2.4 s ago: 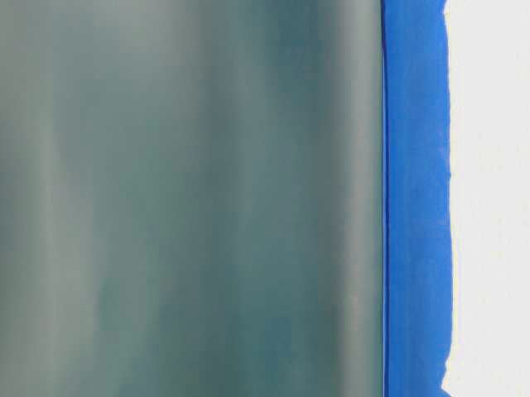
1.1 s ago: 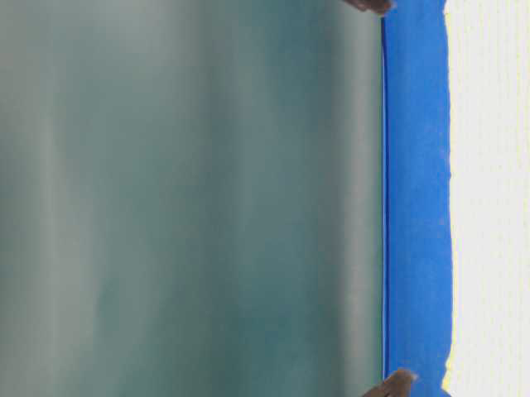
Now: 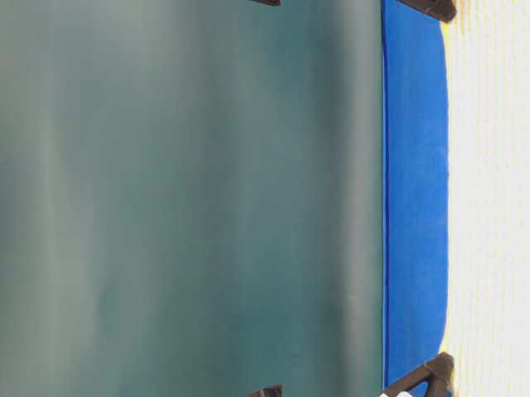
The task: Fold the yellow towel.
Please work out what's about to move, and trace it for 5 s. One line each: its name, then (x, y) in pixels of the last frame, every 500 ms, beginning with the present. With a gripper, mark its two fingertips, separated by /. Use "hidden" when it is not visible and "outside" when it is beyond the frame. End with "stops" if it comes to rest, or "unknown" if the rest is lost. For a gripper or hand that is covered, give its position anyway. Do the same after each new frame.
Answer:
yellow striped towel: (489, 198) (477, 197) (466, 195) (475, 194) (500, 188) (519, 169) (522, 165) (522, 165) (522, 165) (522, 165) (513, 170)
left gripper: (452, 361)/(446, 354) (435, 370)/(429, 363) (418, 379)/(412, 371) outside outside outside outside outside outside outside outside
right gripper: (455, 14)/(448, 21) (430, 15)/(423, 22) (406, 17)/(399, 23) outside outside outside outside outside outside outside outside

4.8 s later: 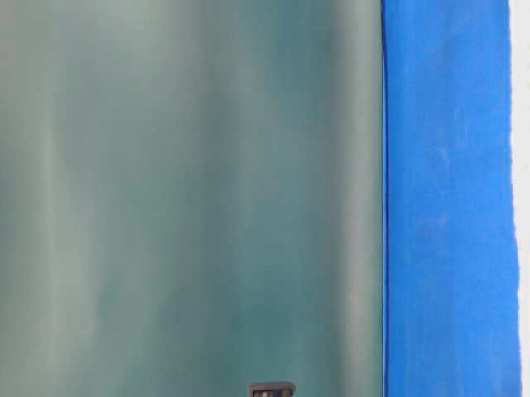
yellow striped towel: (522, 165) (500, 178) (479, 190) (466, 176) (453, 161) (443, 148) (445, 140) (446, 133) (449, 140) (455, 168) (464, 186)
left gripper: outside outside outside outside outside (376, 120)/(365, 110) (434, 89)/(424, 75) (492, 57)/(483, 41) (528, 77)/(523, 60) (519, 165)/(515, 149) (491, 221)/(478, 207)
right gripper: outside outside outside outside outside (318, 111)/(312, 118) (322, 127)/(317, 133) (327, 144)/(321, 149) (331, 167)/(325, 172) (335, 183)/(329, 189) (337, 169)/(331, 175)

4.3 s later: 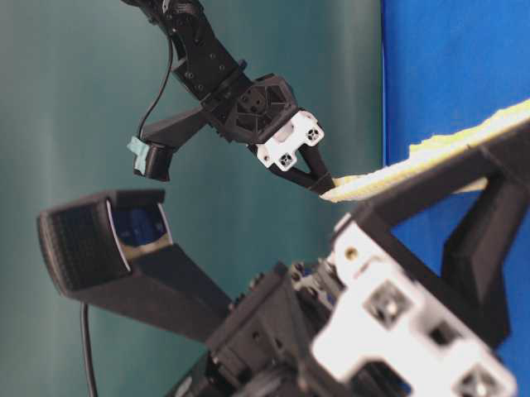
yellow striped towel: (451, 161) (461, 180) (470, 198) (474, 205) (474, 205) (474, 205) (474, 205) (473, 205) (469, 206) (465, 206) (463, 207)
left gripper: (528, 145)/(528, 128) (501, 201)/(491, 186) (473, 256)/(454, 243) (450, 271)/(429, 261) (429, 260)/(413, 253) (408, 249)/(397, 245) (417, 240)/(407, 236) (426, 244)/(418, 240) (413, 249)/(407, 245) (400, 246)/(394, 242) (392, 242)/(385, 237)
right gripper: (334, 189)/(328, 194) (336, 174)/(330, 180) (338, 160)/(332, 165) (352, 154)/(346, 159) (374, 153)/(368, 158) (396, 153)/(390, 157) (419, 159)/(413, 163) (424, 160)/(418, 165) (418, 157)/(412, 162) (411, 155)/(405, 160) (402, 153)/(395, 159)

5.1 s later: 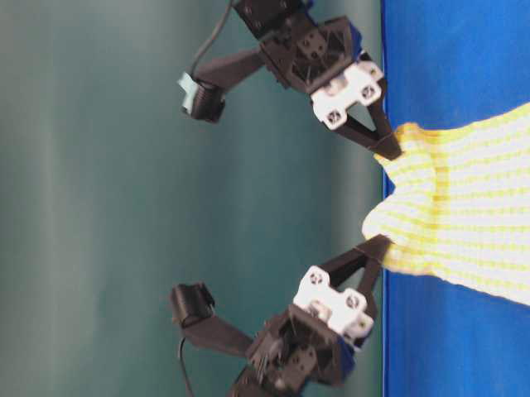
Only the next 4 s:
yellow striped towel: (462, 207) (477, 198) (493, 189) (505, 184) (505, 186) stops
left gripper: (390, 241)/(383, 237) (440, 262)/(434, 254) (489, 282)/(485, 271) (528, 299)/(527, 286) (528, 298)/(528, 284) (520, 319)/(492, 290) outside outside outside
right gripper: (400, 153)/(393, 159) (443, 132)/(436, 139) (487, 111)/(478, 119) (524, 94)/(517, 103) (528, 84)/(528, 95) (528, 85)/(516, 101) outside outside outside

